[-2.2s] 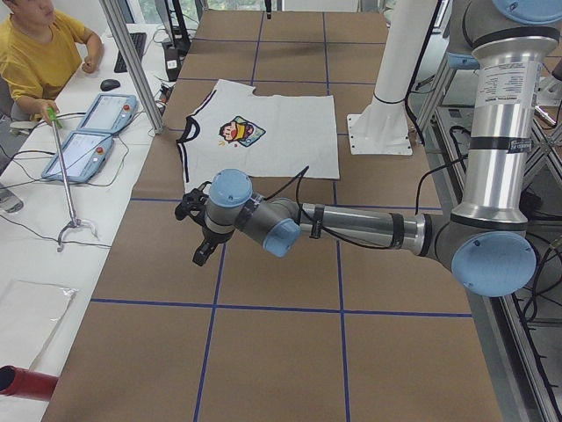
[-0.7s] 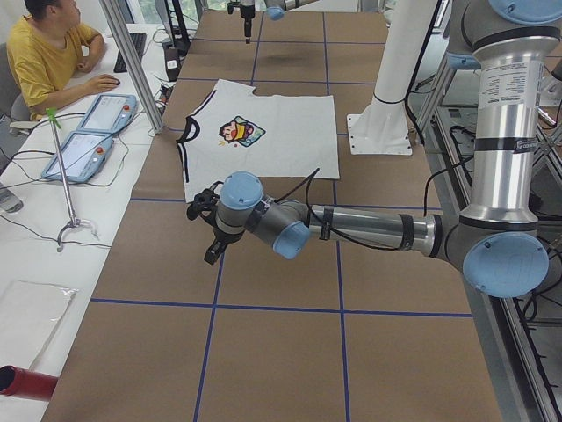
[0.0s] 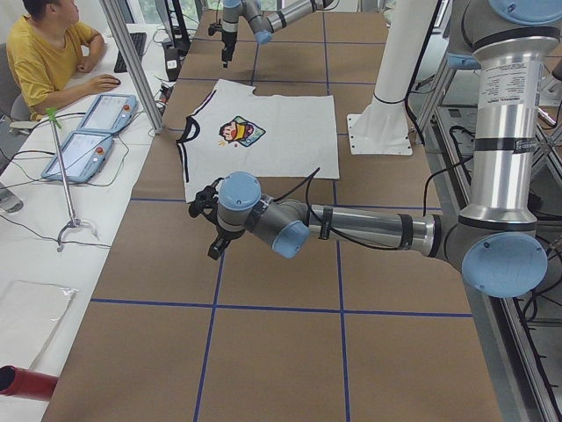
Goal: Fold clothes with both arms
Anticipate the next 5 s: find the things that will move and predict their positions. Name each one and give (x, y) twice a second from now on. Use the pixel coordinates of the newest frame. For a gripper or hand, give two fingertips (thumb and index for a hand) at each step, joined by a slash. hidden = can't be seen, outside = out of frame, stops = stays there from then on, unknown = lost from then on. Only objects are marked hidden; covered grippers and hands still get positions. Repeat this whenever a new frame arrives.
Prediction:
robot's right gripper: (226, 69)/(231, 62) (221, 78)/(226, 72) (215, 84)/(221, 79) (216, 83)/(219, 81) (218, 81)/(218, 81) (218, 80)/(220, 78) (218, 81)/(221, 78) (220, 82)/(221, 80) (219, 81)/(219, 80) (218, 83)/(218, 83) (216, 97)/(216, 97)

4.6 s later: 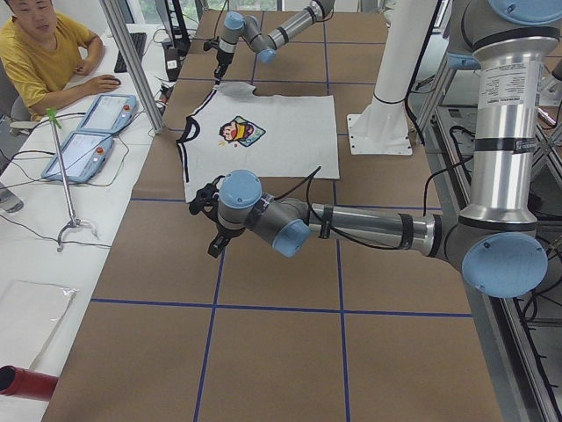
hand on the left: (112, 79)/(120, 83) (112, 79)/(120, 83) (112, 79)/(120, 83) (112, 79)/(120, 83) (112, 79)/(120, 83) (109, 76)/(117, 79) (99, 67)/(108, 71) (92, 61)/(101, 65) (104, 72)/(113, 75) (112, 79)/(121, 82) (112, 79)/(121, 83)
hand on the right: (76, 66)/(75, 71) (77, 66)/(75, 71) (77, 66)/(75, 71) (77, 66)/(75, 71) (77, 66)/(75, 71) (64, 61)/(62, 67) (32, 49)/(29, 55) (7, 39)/(4, 46) (49, 56)/(45, 62) (75, 66)/(71, 70) (75, 63)/(70, 68)
robot's left gripper: (218, 250)/(236, 227) (218, 248)/(236, 225) (217, 247)/(236, 224) (217, 245)/(234, 220) (221, 231)/(234, 206) (213, 214)/(222, 190) (207, 197)/(212, 176) (195, 199)/(198, 181) (190, 202)/(192, 189) (190, 205)/(192, 194) (191, 202)/(192, 197)
robot's right gripper: (218, 85)/(218, 85) (215, 101)/(215, 101) (212, 107)/(212, 107) (212, 107)/(212, 107) (209, 108)/(215, 102) (217, 100)/(225, 94) (232, 86)/(239, 80) (238, 79)/(244, 74) stops

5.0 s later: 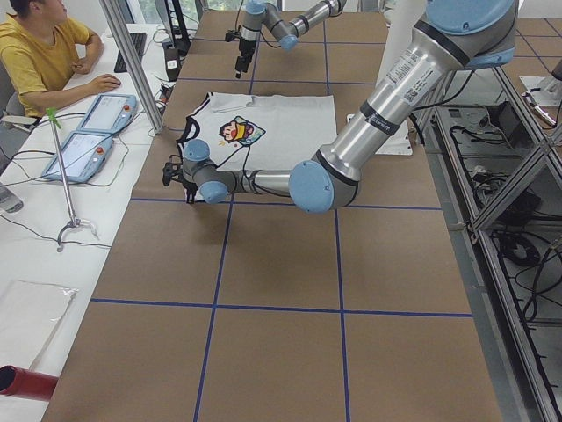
hand on the right: (75, 63)/(70, 68) (74, 61)/(68, 65) (73, 58)/(67, 62) (72, 57)/(65, 59) (76, 58)/(70, 60) (101, 49)/(101, 50) (125, 41)/(132, 41) (133, 38)/(142, 39) stops
robot's left gripper: (191, 202)/(191, 197) (190, 195)/(191, 195) (188, 172)/(188, 171) (197, 152)/(197, 151) (201, 152)/(201, 152) (204, 150)/(205, 143) (208, 140)/(209, 130) (230, 132)/(231, 121) (245, 128)/(246, 115) (246, 130)/(246, 117) (245, 133)/(246, 120)
robot's right gripper: (239, 79)/(245, 74) (239, 79)/(245, 74) (239, 79)/(245, 74) (239, 79)/(245, 74) (239, 79)/(245, 74) (239, 79)/(245, 73) (240, 77)/(247, 71) (258, 79)/(266, 76) (288, 87)/(298, 82) (313, 90)/(325, 86) (328, 94)/(338, 89)

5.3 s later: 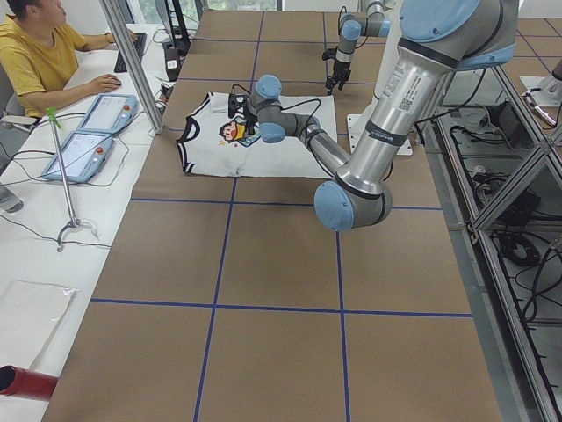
hand on the right: (128, 39)/(135, 40) (116, 45)/(121, 48) (96, 33)/(97, 33) (74, 19)/(71, 15) (54, 11)/(49, 5) (39, 9)/(34, 4) (41, 12)/(35, 6) (47, 20)/(41, 16) (59, 38)/(53, 38) (71, 56)/(65, 61) (76, 65)/(71, 72)
robot's left gripper: (245, 134)/(245, 121) (245, 135)/(245, 121) (245, 137)/(246, 123) (246, 140)/(246, 126) (247, 142)/(248, 128) (290, 144)/(287, 131) (328, 158)/(323, 147) (333, 172)/(328, 162) (335, 177)/(329, 167) (338, 179)/(332, 169) (338, 179)/(334, 171)

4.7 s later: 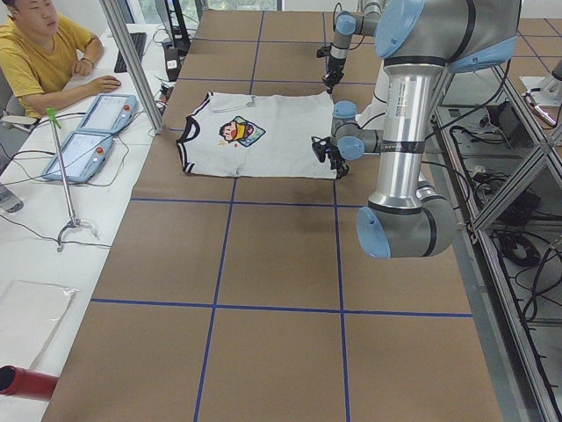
white printed T-shirt: (261, 136) (261, 136) (261, 136) (262, 134) (262, 133) (261, 133) (260, 133) (254, 133) (247, 134) (243, 134) (239, 134)
robot's left gripper: (338, 178)/(333, 170) (338, 179)/(334, 172) (336, 175)/(336, 175) (342, 162)/(341, 161) (347, 151)/(347, 151) (348, 148)/(348, 148) (330, 138)/(330, 138) (279, 145)/(278, 144) (250, 151)/(249, 151) (227, 157)/(227, 156) (217, 159)/(217, 159)
robot's right gripper: (329, 94)/(329, 94) (329, 94)/(329, 94) (328, 93)/(329, 93) (331, 92)/(331, 92) (341, 89)/(341, 89) (346, 86)/(346, 86) (330, 80)/(330, 80) (296, 81)/(296, 81) (264, 75)/(264, 75) (240, 78)/(240, 78) (228, 84)/(228, 84)

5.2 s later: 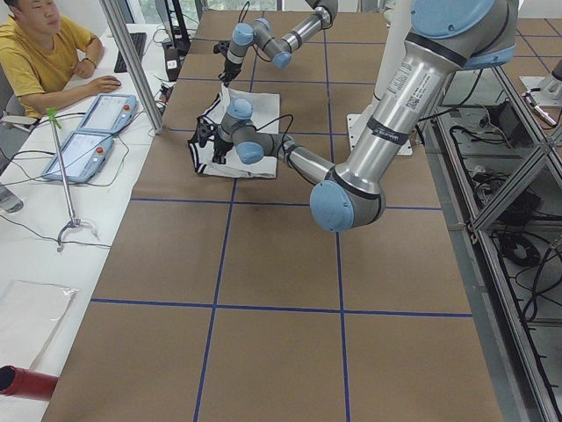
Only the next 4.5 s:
white printed T-shirt: (238, 134) (238, 135) (237, 135) (237, 135) (237, 135) (237, 135) (237, 135) (237, 135) (246, 131) (262, 124)
robot's left gripper: (215, 161)/(215, 161) (211, 164)/(211, 164) (208, 171)/(208, 167) (204, 171)/(203, 164) (203, 170)/(202, 163) (203, 171)/(203, 163) (204, 172)/(203, 164) (204, 172)/(203, 165) (204, 171)/(203, 163) (215, 152)/(215, 144)
robot's right gripper: (227, 87)/(227, 86) (225, 89)/(226, 89) (221, 87)/(224, 85) (235, 87)/(242, 85) (265, 94)/(274, 91) (274, 99)/(283, 95) (275, 100)/(282, 97) (277, 99)/(279, 98) (280, 93)/(281, 93) (312, 84)/(313, 84)

